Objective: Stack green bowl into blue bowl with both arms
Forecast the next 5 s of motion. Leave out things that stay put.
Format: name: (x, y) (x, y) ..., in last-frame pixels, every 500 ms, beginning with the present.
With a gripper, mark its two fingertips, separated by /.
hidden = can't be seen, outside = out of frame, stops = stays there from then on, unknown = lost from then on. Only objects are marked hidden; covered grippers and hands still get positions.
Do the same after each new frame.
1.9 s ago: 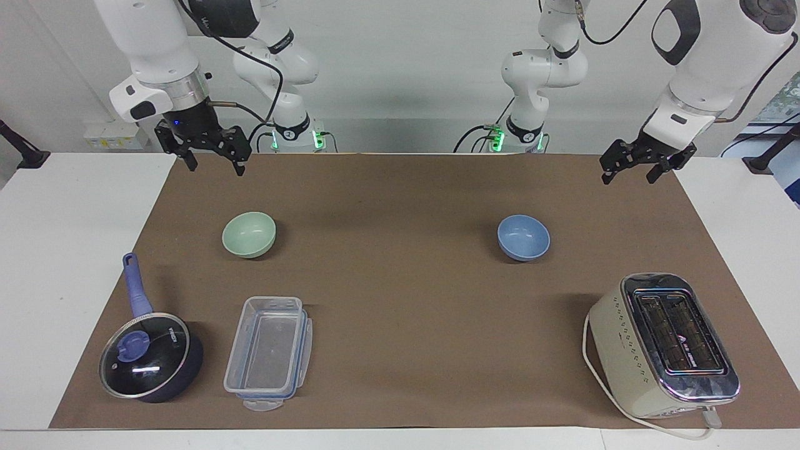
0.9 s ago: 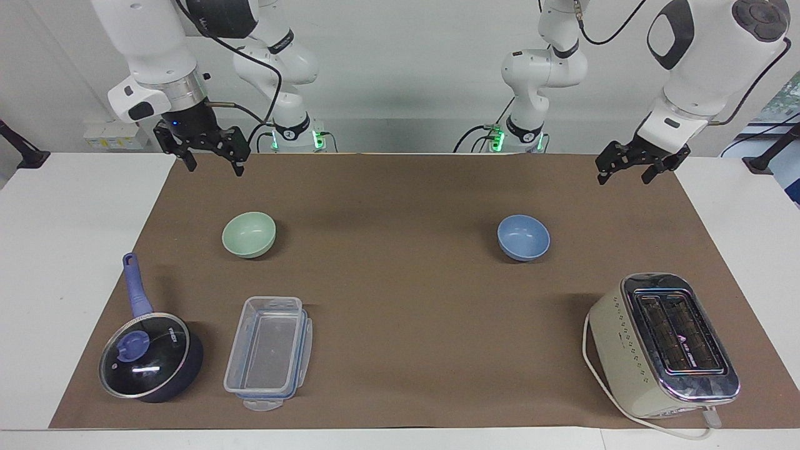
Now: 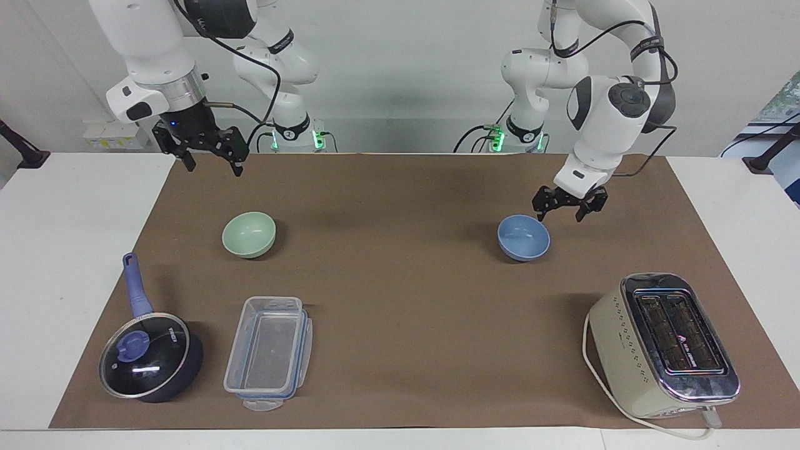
blue bowl: (524, 238) (524, 238) (523, 238) (522, 234) (525, 226) (512, 218) (458, 211) (424, 210) (414, 214) stops
robot's left gripper: (543, 219)/(579, 219) (528, 232)/(561, 232) (523, 238)/(543, 237) (535, 238)/(537, 238) (554, 226)/(556, 226) (528, 220)/(530, 220) (480, 215)/(482, 215) (444, 218)/(445, 219) (432, 222)/(437, 223) (438, 228)/(468, 232) (486, 240)/(521, 241)

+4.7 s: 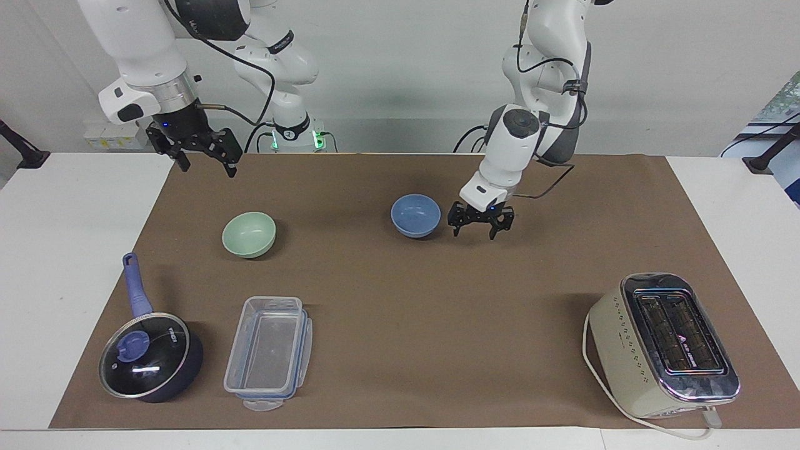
green bowl: (249, 235) (249, 235) (249, 235) (249, 235) (249, 235) (249, 235) (249, 235) (248, 237) (294, 219) (358, 208) (408, 203)
robot's left gripper: (456, 236)/(489, 238) (511, 236)/(547, 238) (576, 219)/(614, 223) (613, 202)/(654, 203) (624, 172)/(666, 173) stops
robot's right gripper: (188, 167)/(231, 173) (181, 184)/(223, 188) (191, 213)/(228, 216) (205, 230)/(238, 232) (213, 235)/(245, 237) (213, 236)/(242, 237) (221, 239)/(231, 239) (226, 235)/(228, 235) (267, 222)/(269, 222) (335, 210)/(337, 209) (387, 206)/(388, 206)

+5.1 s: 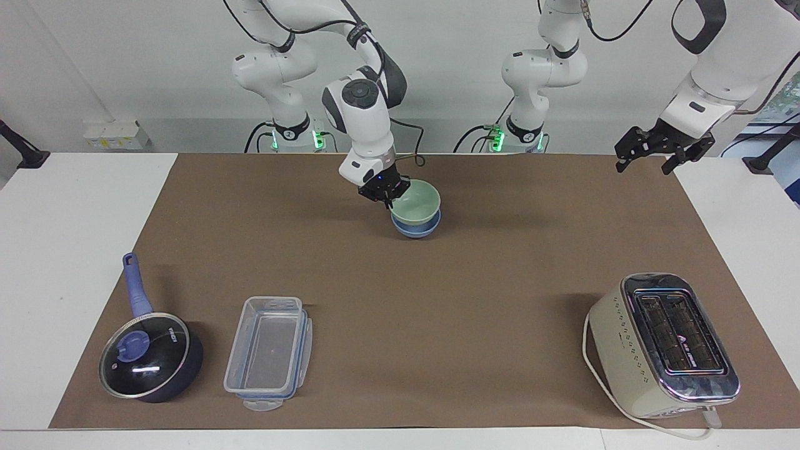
robot's right gripper: (389, 207)/(390, 206) (391, 210)/(392, 210) (394, 213)/(396, 212) (394, 213)/(396, 213) (394, 213)/(396, 213) (391, 214)/(396, 213) (368, 215)/(396, 212) (288, 207)/(325, 210) (206, 174)/(246, 181) (187, 164)/(230, 173) (193, 163)/(236, 171)

